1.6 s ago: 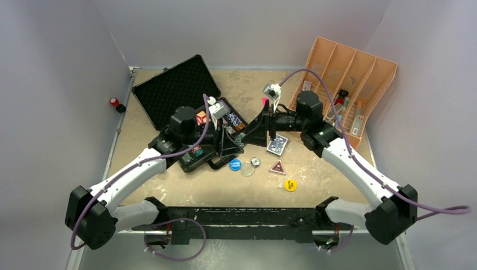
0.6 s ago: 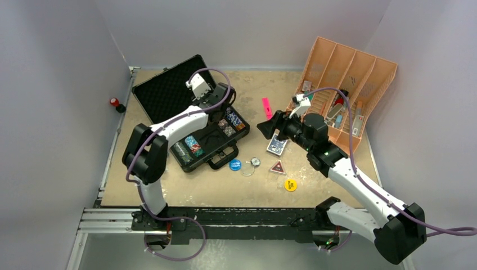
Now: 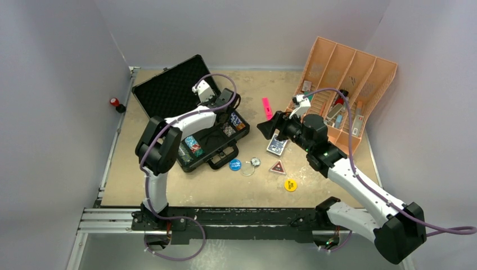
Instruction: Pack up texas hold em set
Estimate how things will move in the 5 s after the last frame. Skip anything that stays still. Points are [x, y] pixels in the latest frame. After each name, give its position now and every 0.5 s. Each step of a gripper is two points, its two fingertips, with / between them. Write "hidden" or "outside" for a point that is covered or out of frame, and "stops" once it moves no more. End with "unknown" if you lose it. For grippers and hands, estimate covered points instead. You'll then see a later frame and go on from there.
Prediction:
robot's left gripper: [206, 110]/[213, 105] [208, 112]/[215, 107] [210, 113]/[216, 108] [211, 114]/[217, 108] [209, 116]/[221, 107] [200, 104]/[215, 97] [178, 101]/[199, 96] [180, 117]/[202, 116] [179, 120]/[201, 120] stops
robot's right gripper: [258, 125]/[272, 123] [258, 126]/[271, 124] [258, 126]/[271, 124] [258, 125]/[271, 124] [258, 126]/[271, 124] [258, 127]/[272, 125] [261, 133]/[276, 133] [255, 145]/[270, 145] [247, 161]/[261, 160] [250, 158]/[263, 161] [250, 160]/[258, 162]

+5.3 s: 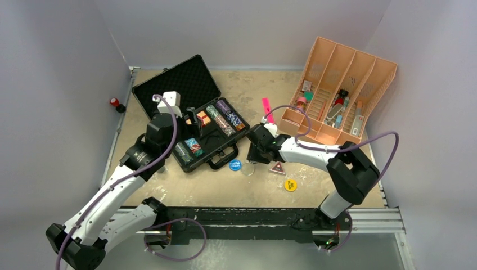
robot's left gripper: [180, 121]/[201, 120] [207, 134]/[222, 132] [231, 133]/[242, 134] [236, 129]/[243, 129] [240, 128]/[241, 128] [230, 119]/[231, 120] [229, 101]/[230, 102] [232, 106]/[233, 107] [228, 111]/[230, 113] stops
robot's right gripper: [249, 157]/[257, 159] [243, 137]/[250, 139] [241, 128]/[247, 131] [241, 125]/[246, 129] [240, 125]/[245, 129] [258, 111]/[269, 118] [265, 120]/[277, 127] [265, 125]/[277, 131] stops

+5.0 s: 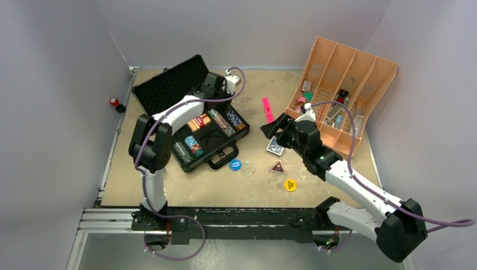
robot's left gripper: [228, 108]/[229, 109] [226, 109]/[228, 110] [229, 108]/[231, 109] [228, 111]/[228, 111] [229, 108]/[231, 109] [229, 107]/[232, 108] [220, 104]/[224, 105] [178, 103]/[194, 101] [174, 119]/[195, 116] [177, 122]/[198, 120] [178, 123]/[199, 120]
robot's right gripper: [262, 127]/[275, 133] [262, 127]/[274, 133] [261, 127]/[273, 133] [261, 127]/[273, 133] [261, 127]/[273, 133] [261, 127]/[273, 133] [263, 131]/[278, 137] [268, 134]/[287, 140] [267, 137]/[285, 143] [272, 138]/[289, 145] [275, 139]/[293, 148]

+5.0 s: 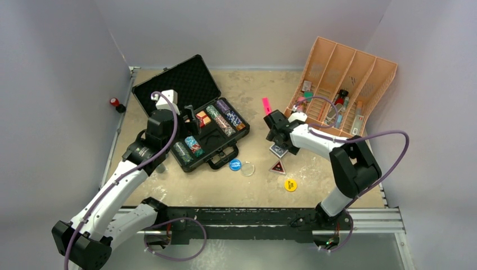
blue playing card deck: [280, 147] [280, 148] [274, 143] [265, 130] [258, 119] [259, 117] [259, 119] [231, 114] [209, 118] [212, 130] [212, 137]
robot's left gripper: [178, 123]/[199, 120] [179, 123]/[200, 120] [182, 124]/[202, 122] [210, 130]/[227, 129] [241, 126]/[256, 129] [254, 127]/[261, 130] [255, 129]/[258, 130] [225, 117]/[228, 117] [209, 129]/[211, 128] [214, 141]/[216, 139] [208, 147]/[218, 139]
robot's right gripper: [276, 139]/[293, 148] [274, 143]/[290, 151] [267, 138]/[280, 145] [255, 124]/[265, 132] [256, 114]/[261, 125] [257, 112]/[260, 124] [258, 113]/[262, 126] [262, 117]/[272, 129] [264, 122]/[274, 134] stops

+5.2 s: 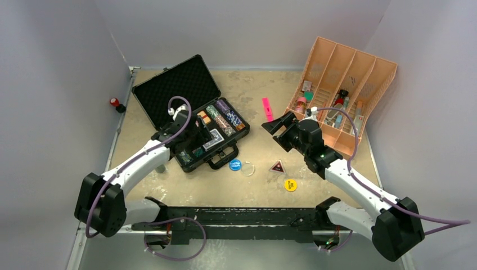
clear round dealer button: [247, 169] [247, 169] [247, 169] [247, 169] [247, 169] [247, 169] [247, 169] [245, 161] [243, 156] hidden [212, 138]
robot's left gripper: [199, 145]/[213, 137] [198, 143]/[208, 138] [203, 143]/[205, 142] [201, 143]/[205, 141] [187, 117]/[199, 113] [172, 114]/[185, 111] [170, 114]/[183, 111] [170, 115]/[183, 111] [164, 116]/[177, 111] stops
robot's right gripper: [263, 125]/[273, 136] [263, 124]/[273, 136] [263, 125]/[273, 136] [262, 131]/[275, 139] [252, 145]/[269, 144] [236, 164]/[255, 160] [240, 168]/[255, 165] [241, 168]/[253, 166] [224, 142]/[236, 141] [207, 135]/[219, 133] [204, 136]/[216, 133]

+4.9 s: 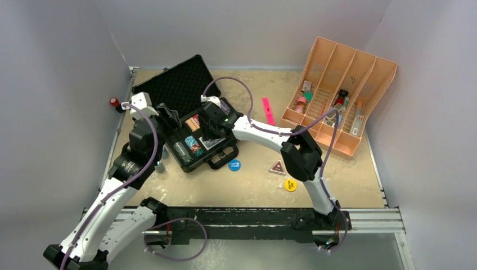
robot's right gripper: [205, 137]/[216, 134] [205, 136]/[217, 133] [207, 137]/[219, 134] [208, 131]/[225, 128] [231, 160]/[247, 157] [225, 169]/[240, 165] [227, 167]/[240, 164] [232, 166]/[243, 164] [229, 147]/[240, 146] [212, 134]/[223, 132] [210, 135]/[221, 132]

